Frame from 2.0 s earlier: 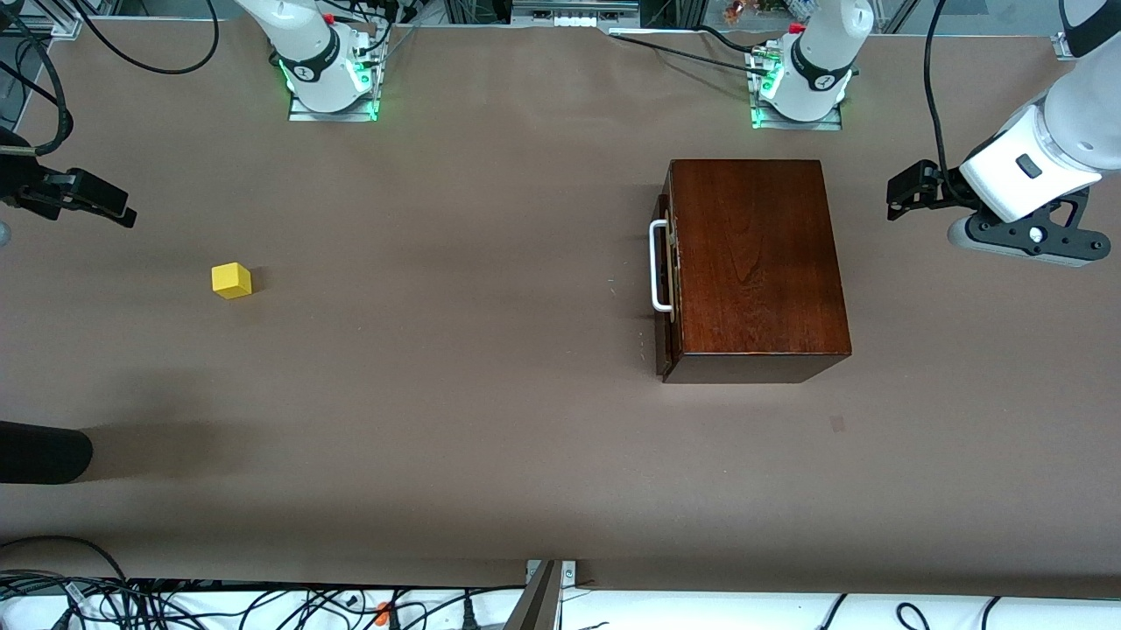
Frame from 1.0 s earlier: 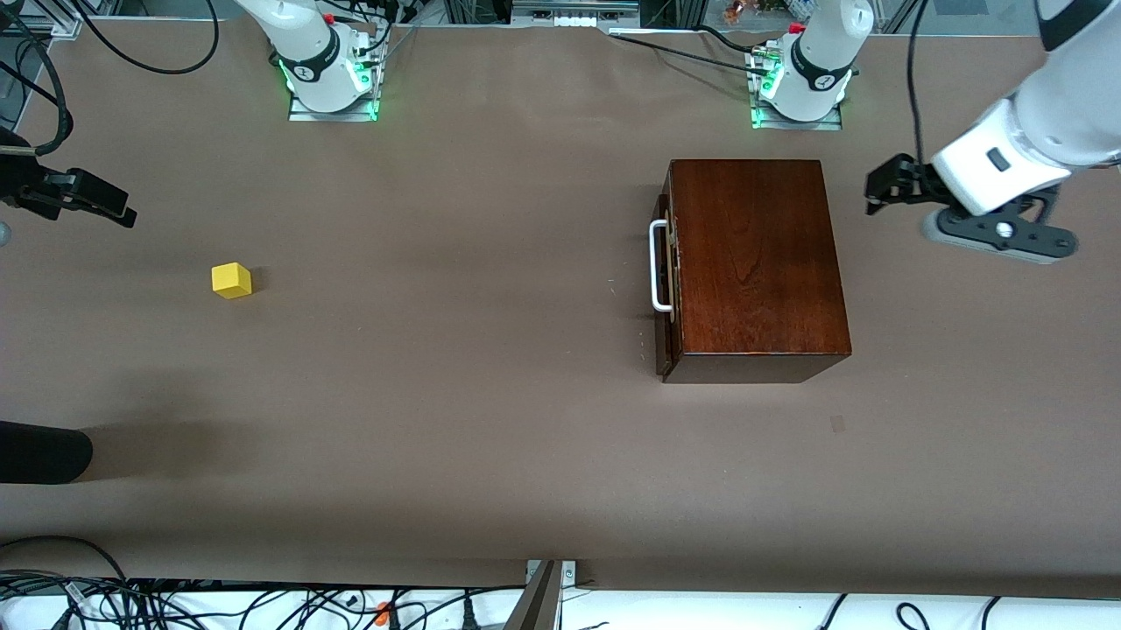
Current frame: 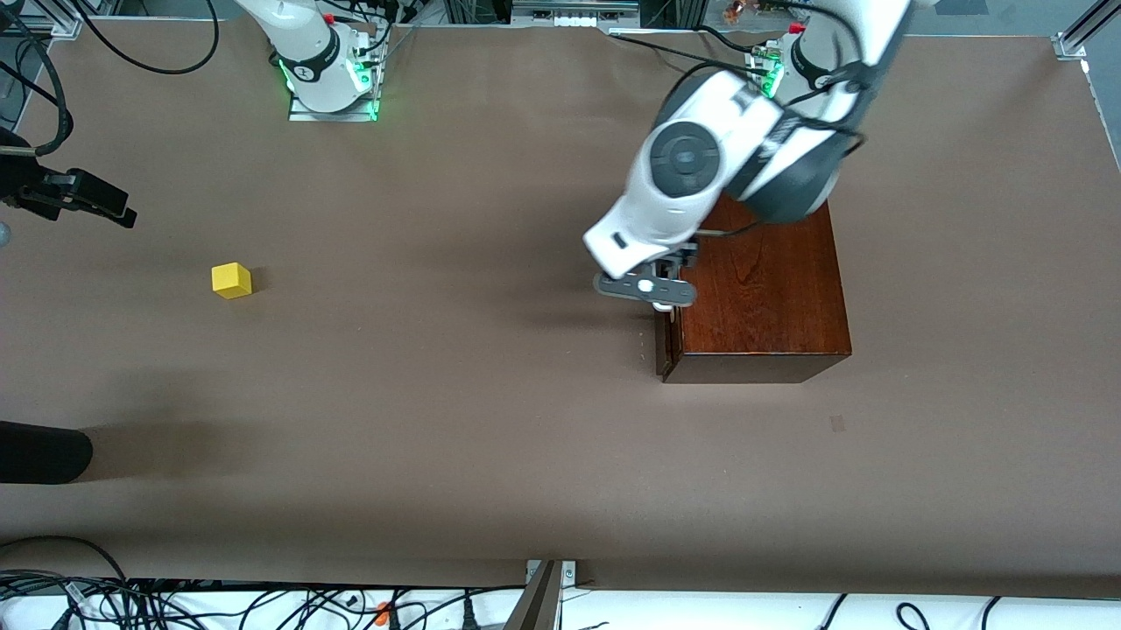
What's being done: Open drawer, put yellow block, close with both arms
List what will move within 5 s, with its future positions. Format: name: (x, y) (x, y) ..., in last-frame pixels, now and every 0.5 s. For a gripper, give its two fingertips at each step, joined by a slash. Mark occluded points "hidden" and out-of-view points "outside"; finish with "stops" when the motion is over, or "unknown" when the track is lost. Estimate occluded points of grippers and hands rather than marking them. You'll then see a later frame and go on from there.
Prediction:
wooden drawer with white handle: (739, 268) (739, 268) (739, 268) (739, 268) (735, 268) (724, 268) (709, 268) (701, 268) (694, 268) stops
robot's left gripper: (610, 256)/(666, 265) (600, 270)/(651, 273) (612, 276)/(660, 275) (616, 270)/(663, 270) (614, 264)/(659, 264) (594, 265)/(640, 265) (570, 264)/(618, 263) (564, 264)/(612, 264) stops
robot's right gripper: (60, 214)/(129, 221) (57, 214)/(126, 222) (57, 214)/(126, 222) (54, 214)/(124, 222) (53, 214)/(122, 221) (53, 214)/(122, 221) (53, 214)/(122, 221) (51, 213)/(121, 221) (35, 210)/(107, 217) (20, 214)/(89, 214) (119, 240)/(175, 239)

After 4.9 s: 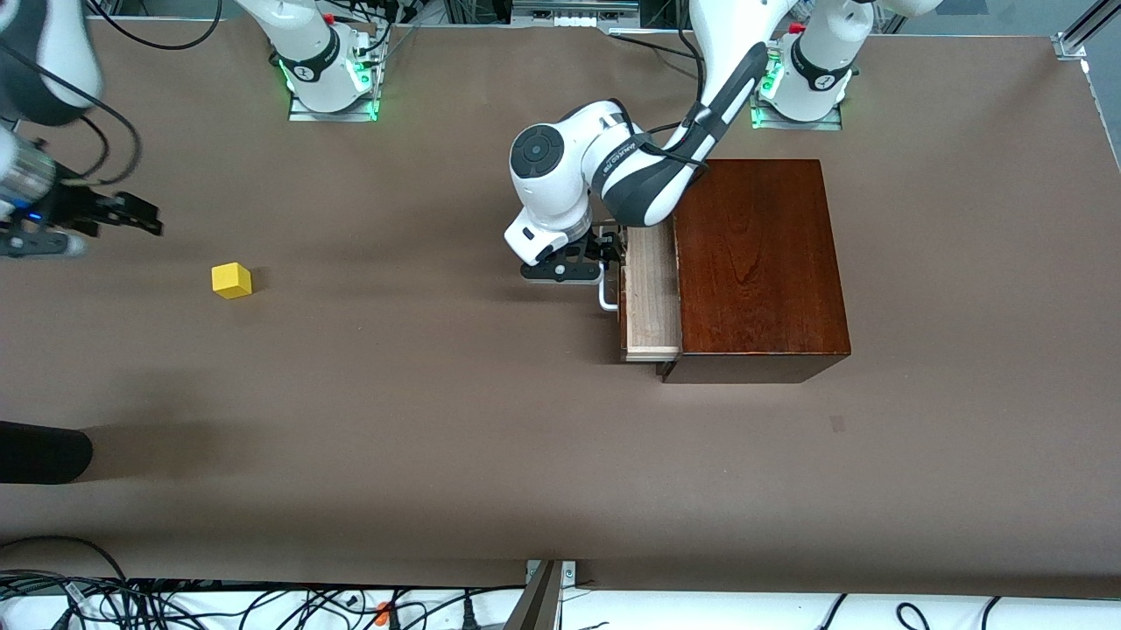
yellow block: (231, 280) (231, 280) (231, 280) (231, 280) (229, 282) (199, 268) (149, 240) (290, 225) (484, 212) (551, 224) (596, 240)
robot's left gripper: (556, 265)/(604, 265) (557, 264)/(604, 265) (556, 262)/(603, 263) (544, 246)/(593, 247) (583, 220)/(641, 217) (714, 235)/(782, 239) (844, 227)/(919, 237) (894, 235)/(966, 240) (906, 221)/(977, 227) stops
robot's right gripper: (100, 232)/(158, 231) (162, 262)/(213, 260) (187, 285)/(234, 283) (198, 287)/(244, 283) (216, 285)/(246, 282) (195, 288)/(222, 286) (121, 248)/(155, 248) (268, 213)/(299, 230) (470, 199)/(485, 229) (591, 218)/(592, 249) (636, 238)/(632, 267)

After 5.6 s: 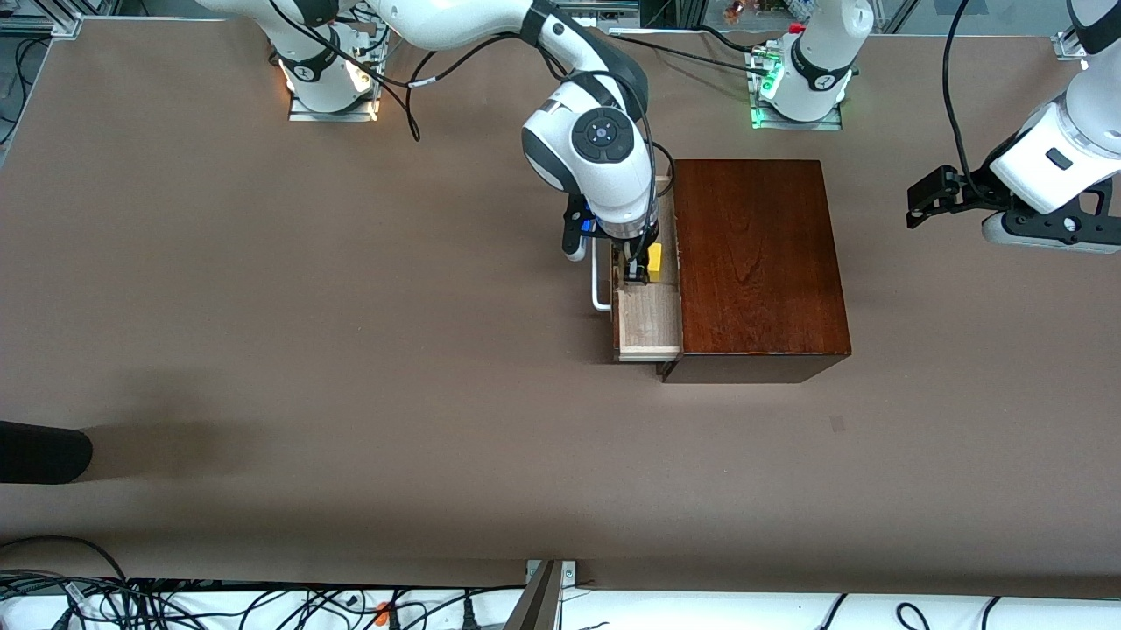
wooden drawer with white handle: (685, 268) (685, 268) (685, 268) (685, 268) (685, 268) (685, 268) (685, 268) (696, 268) (715, 268) (729, 268) (737, 268)
robot's left gripper: (914, 220)/(985, 227) (909, 220)/(980, 227) (907, 219)/(977, 227) (876, 199)/(943, 216) (762, 172)/(815, 207) (621, 173)/(651, 224) (564, 208)/(563, 257) (578, 239)/(570, 284) (609, 245)/(602, 292) (641, 254)/(637, 302) (643, 255)/(640, 303)
robot's right gripper: (648, 249)/(645, 277) (647, 241)/(644, 282) (620, 222)/(616, 275) (459, 199)/(486, 255) (258, 205)/(309, 241) (107, 220)/(172, 233) (63, 220)/(129, 227) (70, 221)/(136, 227) stops

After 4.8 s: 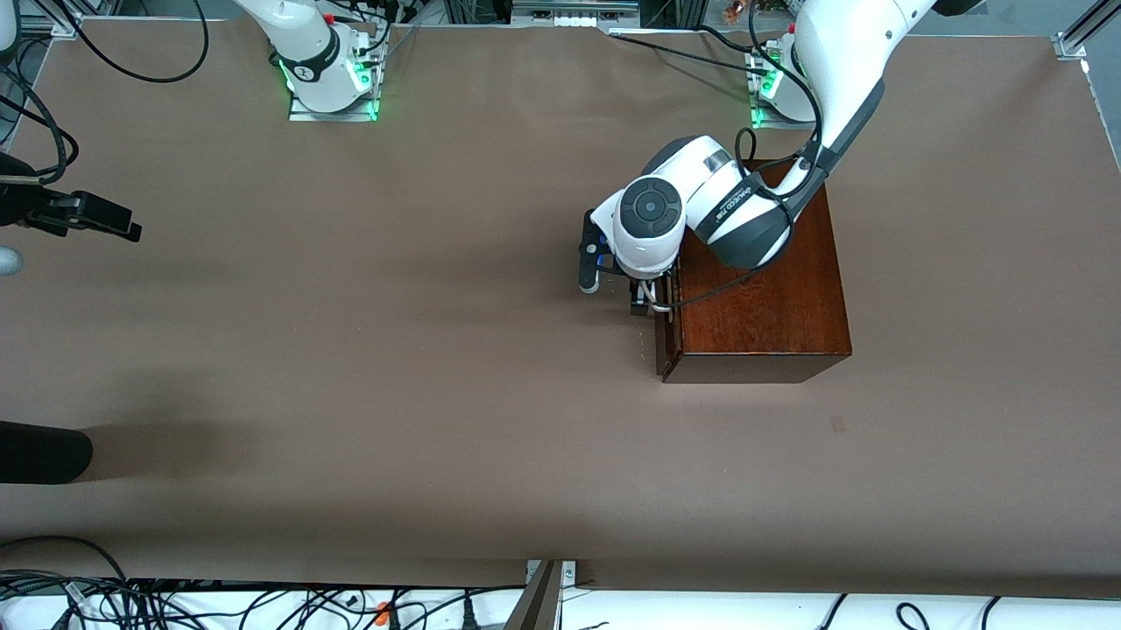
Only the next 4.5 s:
robot's left gripper: (643, 255)/(640, 303) (637, 228)/(644, 279) (686, 188)/(719, 239) (815, 226)/(868, 270) (872, 215)/(937, 253) (911, 227)/(985, 242) (914, 212)/(986, 216) stops

